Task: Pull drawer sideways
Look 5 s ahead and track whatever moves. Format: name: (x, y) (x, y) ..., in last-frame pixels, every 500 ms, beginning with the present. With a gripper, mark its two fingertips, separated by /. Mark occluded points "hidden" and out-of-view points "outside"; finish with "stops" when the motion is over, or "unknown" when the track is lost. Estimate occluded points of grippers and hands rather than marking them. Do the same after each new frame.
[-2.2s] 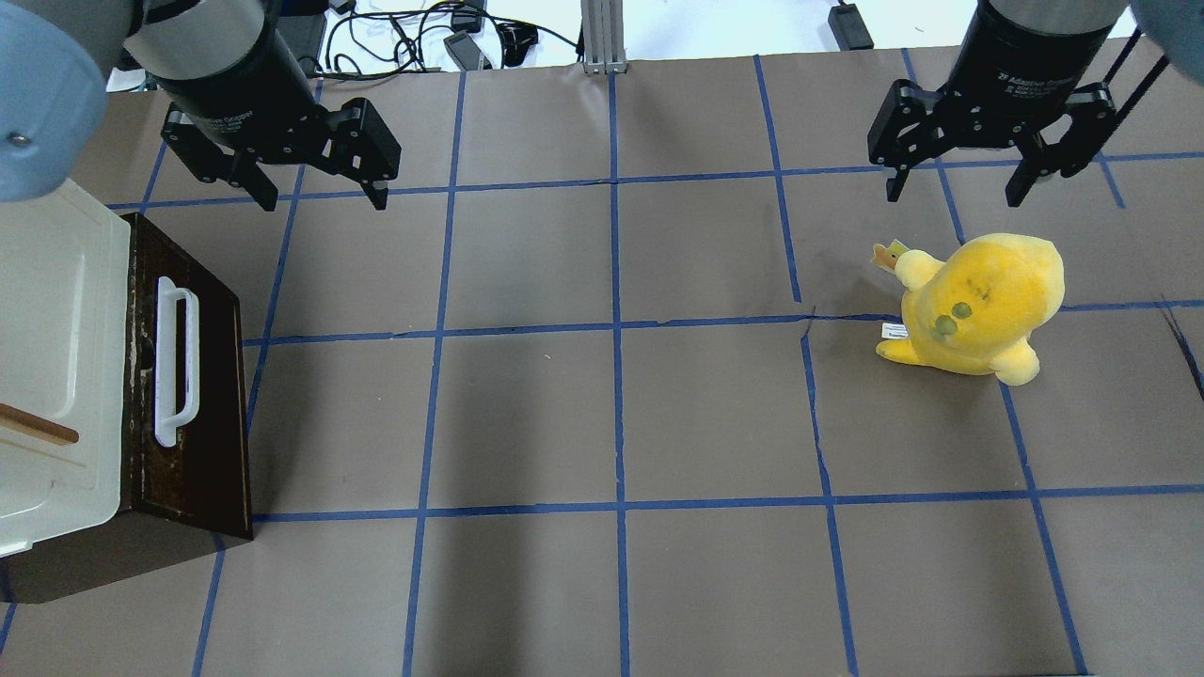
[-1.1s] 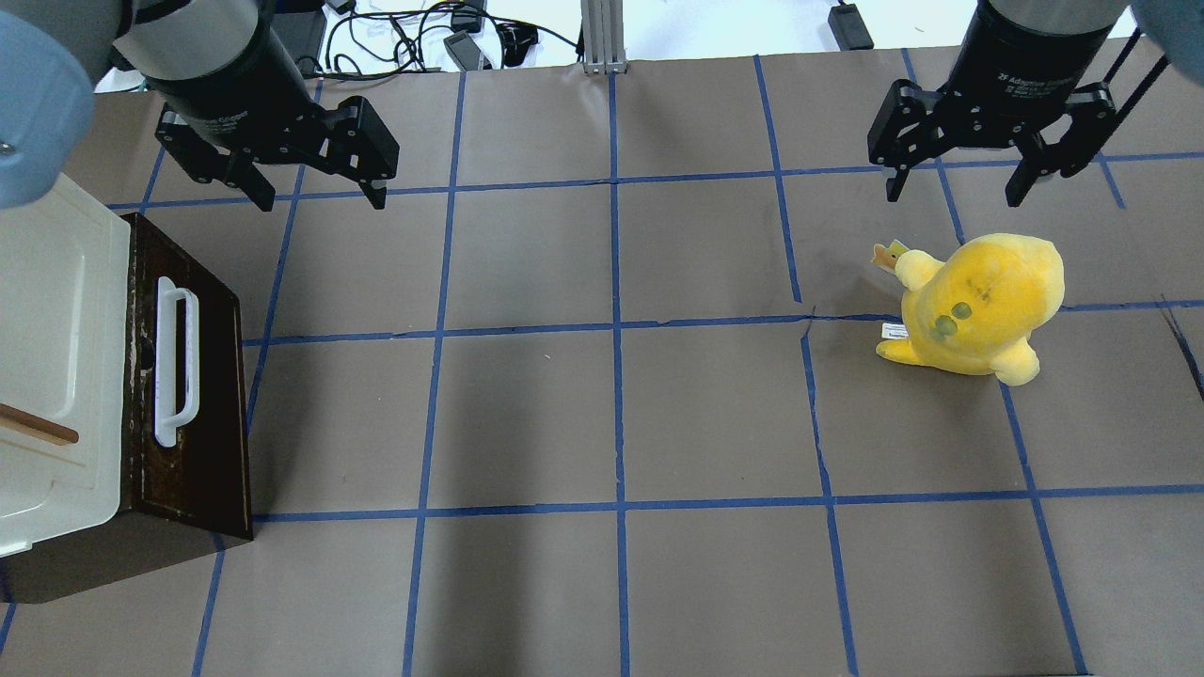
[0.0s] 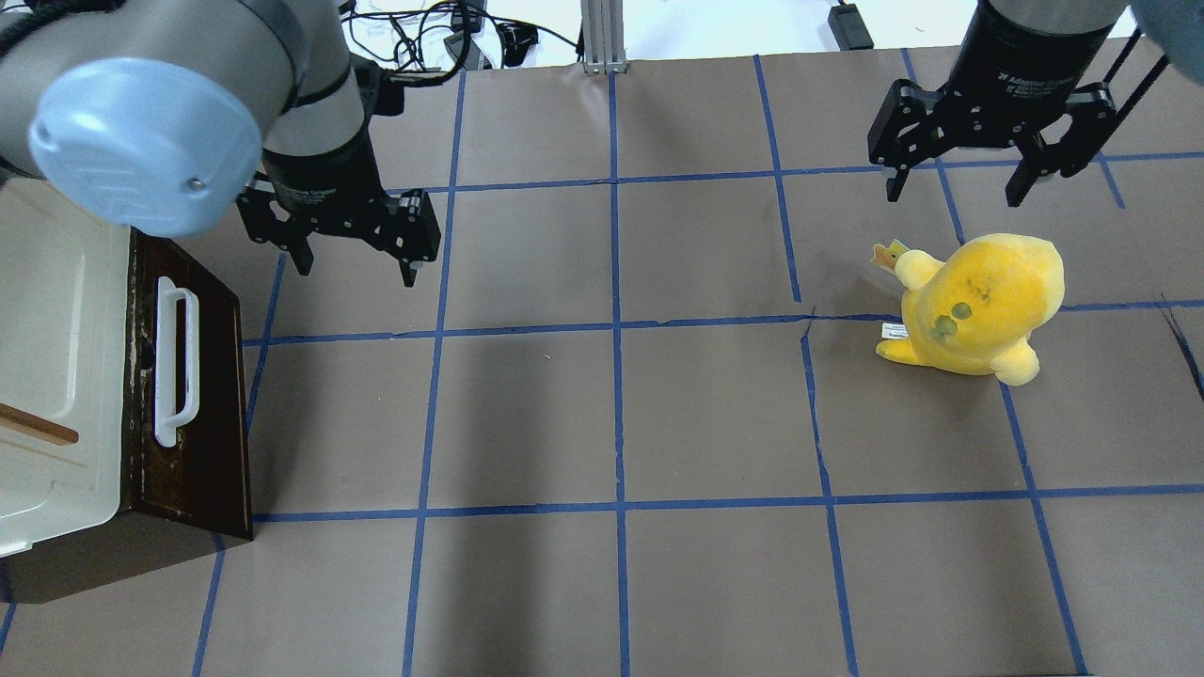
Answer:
robot's left gripper: (312, 270)/(407, 279) (319, 342)/(408, 359) (293, 377)/(372, 403) (253, 374)/(314, 416) (231, 351)/(283, 397) (193, 336)/(242, 388) (170, 331)/(218, 386) (170, 343)/(198, 376) (175, 353)/(189, 369) (179, 353)/(192, 369) (185, 352)/(199, 368)

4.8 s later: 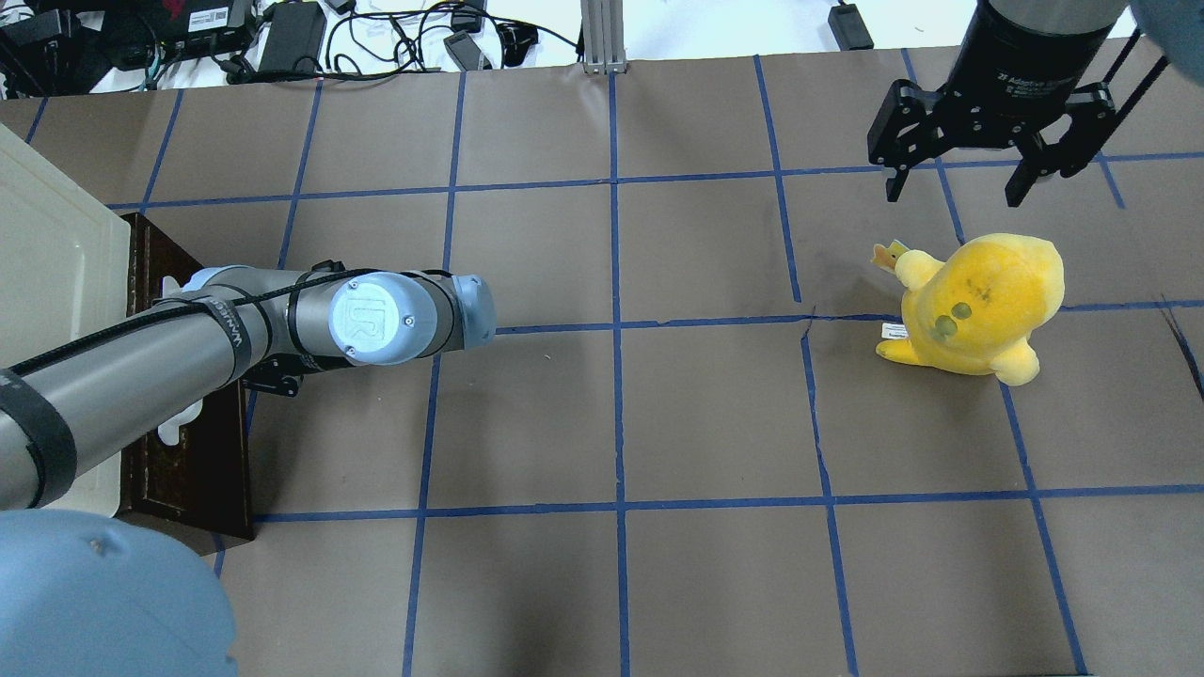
dark wooden drawer with white handle: (83, 370) (98, 370) (115, 369) (126, 369) (134, 368) (142, 367) (151, 367) stops
robot's left gripper: (182, 353)/(195, 369) (195, 350)/(207, 366) (212, 347)/(224, 363) (223, 343)/(234, 359) (230, 342)/(242, 358) (242, 340)/(253, 357) (252, 338)/(262, 355) stops

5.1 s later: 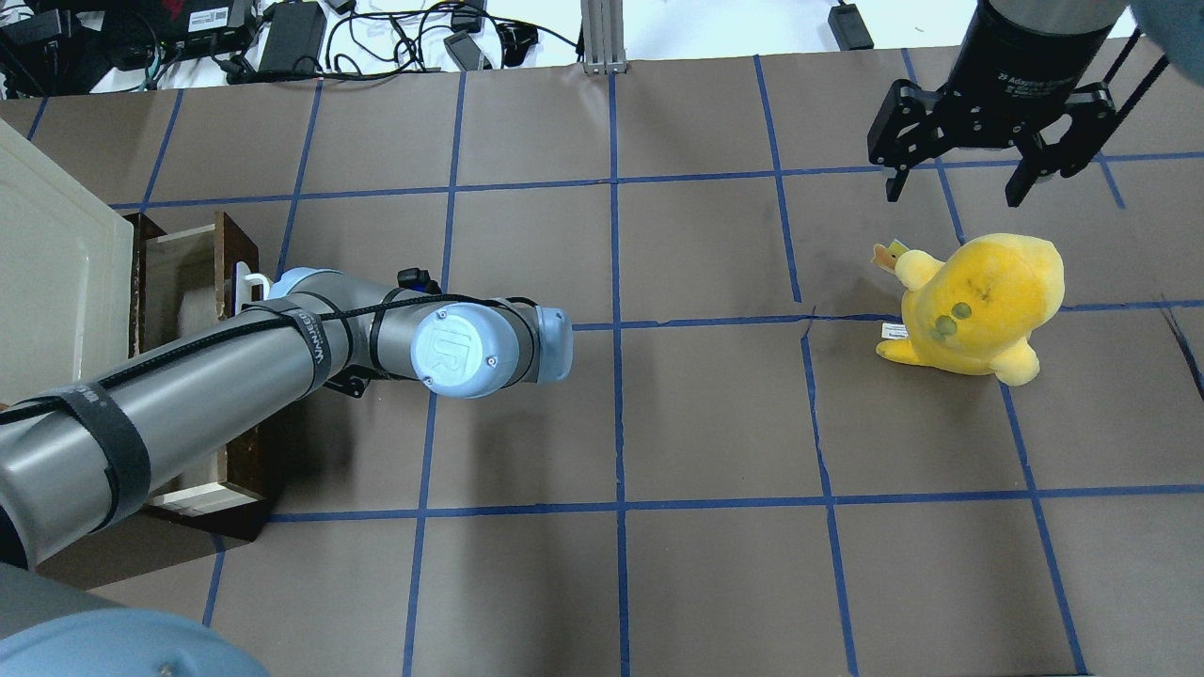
dark wooden drawer with white handle: (158, 367) (158, 367) (164, 366) (170, 366) (176, 365) stops
robot's left gripper: (259, 337)/(269, 354) (259, 337)/(269, 354) (267, 335)/(276, 352) (271, 332)/(279, 350) (278, 330)/(287, 348) (281, 326)/(292, 350) (290, 306)/(323, 367) (340, 305)/(402, 355) (404, 309)/(494, 324) (361, 283)/(465, 271) (288, 255)/(394, 233)

